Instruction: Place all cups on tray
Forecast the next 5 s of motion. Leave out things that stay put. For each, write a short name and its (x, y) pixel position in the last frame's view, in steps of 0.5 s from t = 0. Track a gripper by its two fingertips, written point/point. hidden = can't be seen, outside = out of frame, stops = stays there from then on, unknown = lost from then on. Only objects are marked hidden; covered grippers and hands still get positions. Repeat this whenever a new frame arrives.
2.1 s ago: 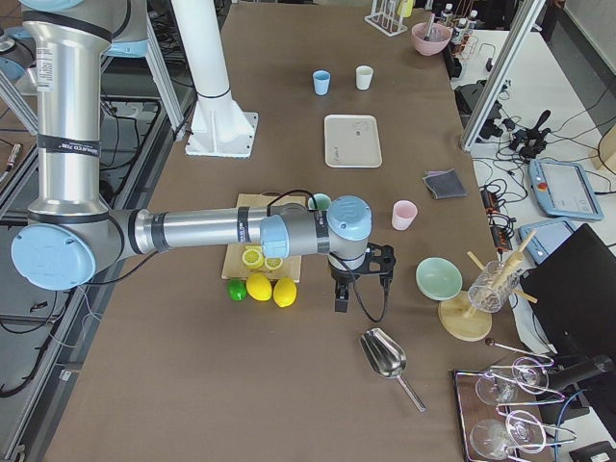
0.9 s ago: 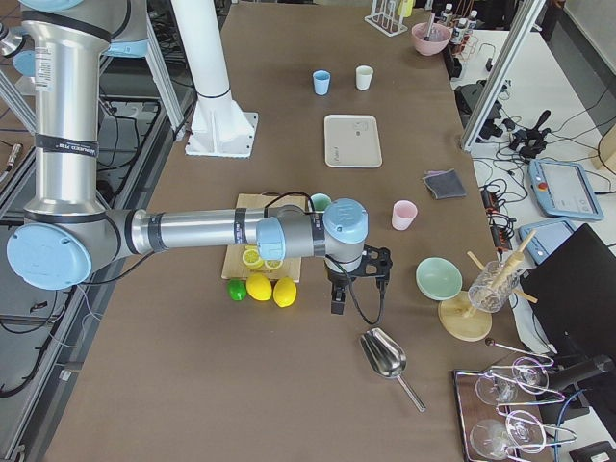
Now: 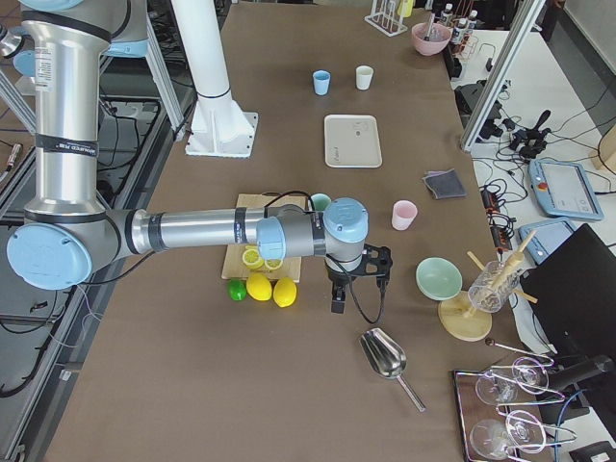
robot's left gripper: outside outside outside/(355, 1) (365, 1)/(359, 8) (364, 17)/(361, 23) (359, 31)/(358, 36) (358, 33)/(357, 39) stops
robot's right gripper: (342, 274)/(339, 307) (343, 274)/(339, 306) (350, 263)/(349, 295) (362, 245)/(362, 276) (358, 231)/(361, 260) (352, 213)/(355, 240) (343, 198)/(343, 222) (329, 194)/(329, 217) (320, 204)/(320, 227) (318, 210)/(318, 228) (319, 211)/(319, 212)

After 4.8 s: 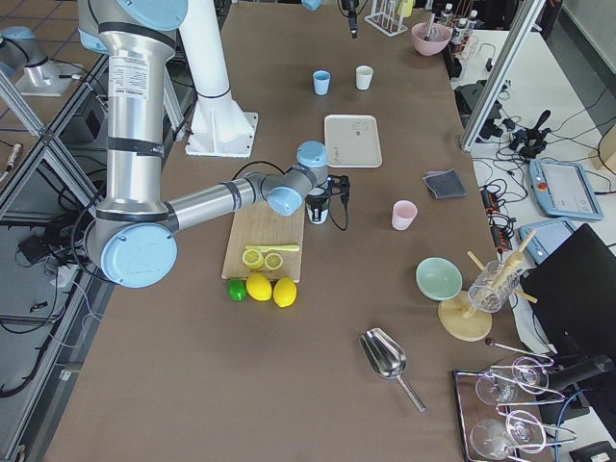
green cup: (318, 210) (325, 190) (339, 166) (347, 149) (347, 143) (345, 138) (344, 136) (344, 139) (344, 143) stops
blue cup: (321, 83) (321, 83) (321, 83) (321, 83) (321, 83) (321, 83) (323, 80) (327, 72) (330, 68) (334, 70) (340, 78)
robot's left gripper: (354, 32)/(353, 39) (353, 32)/(353, 39) (345, 43)/(344, 49) (329, 60)/(327, 66) (324, 67)/(322, 73) (322, 74)/(319, 80) (320, 78)/(319, 79) (325, 68)/(324, 68) (329, 64)/(329, 64) (333, 65)/(333, 65) (339, 73)/(339, 74)
robot's right gripper: (318, 214)/(318, 218) (325, 197)/(325, 198) (338, 174)/(338, 174) (348, 154)/(348, 155) (350, 140)/(350, 141) (347, 138)/(347, 139) (342, 140)/(342, 141) (342, 143)/(341, 143) (345, 146)/(345, 147) (345, 145)/(345, 153) (357, 128)/(354, 147)

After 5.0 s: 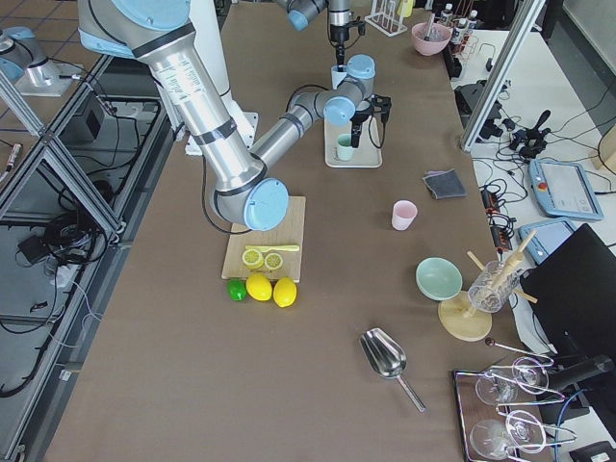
blue cup: (340, 77) (338, 91) (336, 104) (338, 109) (340, 115) (342, 117) (342, 117) (342, 117) (342, 117) hidden hidden
pink cup: (403, 215) (403, 215) (403, 215) (403, 215) (403, 215) (403, 215) (403, 215) (402, 213) (401, 209) (400, 186) (398, 163)
robot's left gripper: (339, 72)/(339, 72) (335, 96)/(335, 96) (335, 104)/(335, 104) (338, 108)/(339, 109) (341, 107)/(342, 111) (342, 95)/(343, 105) (348, 75)/(347, 84) (362, 48)/(361, 56) (377, 26)/(373, 35) (377, 23)/(373, 33) (374, 31)/(371, 42)
robot's right gripper: (356, 128)/(354, 148) (372, 128)/(370, 149) (387, 147)/(386, 168) (396, 171)/(394, 192) (402, 188)/(400, 209) (403, 203)/(402, 224) (401, 212)/(401, 232) (398, 222)/(398, 229) (401, 216)/(401, 217) (404, 193)/(404, 194) (402, 161)/(402, 162)

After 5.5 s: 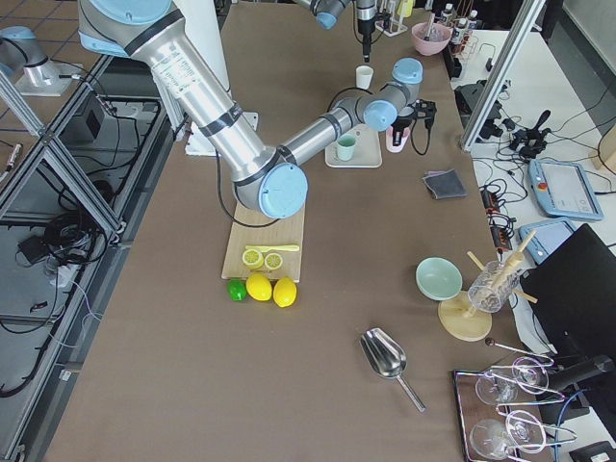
pink cup: (397, 139) (391, 135) (386, 132) (381, 136) (376, 140) (372, 144) stops
cream cup: (364, 77) (364, 77) (364, 77) (371, 73) (378, 68) (384, 64) hidden hidden hidden hidden hidden
robot's left gripper: (367, 52)/(365, 61) (368, 60)/(366, 69) (365, 65)/(362, 73) (365, 71)/(364, 72) (380, 60)/(380, 61) (383, 60)/(383, 60) (379, 69)/(379, 69) (372, 82)/(372, 82) (363, 101)/(364, 101) (363, 110)/(363, 110) (363, 99)/(364, 106)
robot's right gripper: (396, 145)/(396, 146) (390, 136)/(390, 137) (383, 136)/(382, 137) (376, 137)/(376, 138) (372, 142)/(372, 143) (371, 148)/(371, 149) (370, 150)/(369, 152) (380, 136)/(378, 153) (394, 134)/(392, 154) (400, 141)/(398, 163) (401, 145)/(401, 169)

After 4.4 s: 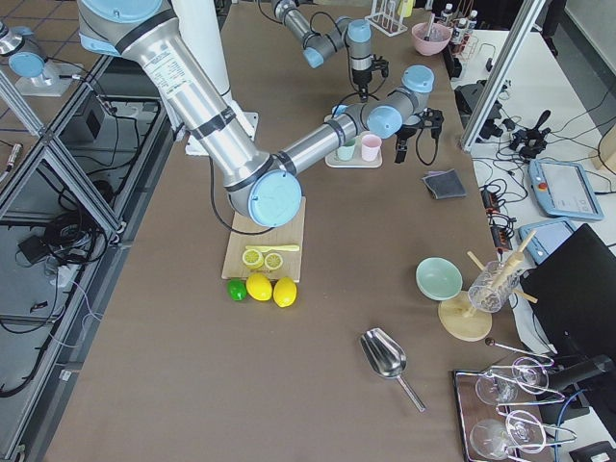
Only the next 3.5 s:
robot's left gripper: (363, 109)/(363, 110) (362, 103)/(363, 109) (367, 67)/(367, 77) (370, 36)/(368, 47) (372, 27)/(370, 38) (369, 4)/(365, 15) outside outside
robot's right gripper: (399, 140)/(397, 162) (401, 144)/(400, 167) (401, 155)/(400, 180) (393, 185)/(390, 210) (384, 228)/(383, 254) (364, 268)/(367, 299) (343, 291)/(347, 325) (337, 297)/(340, 332)

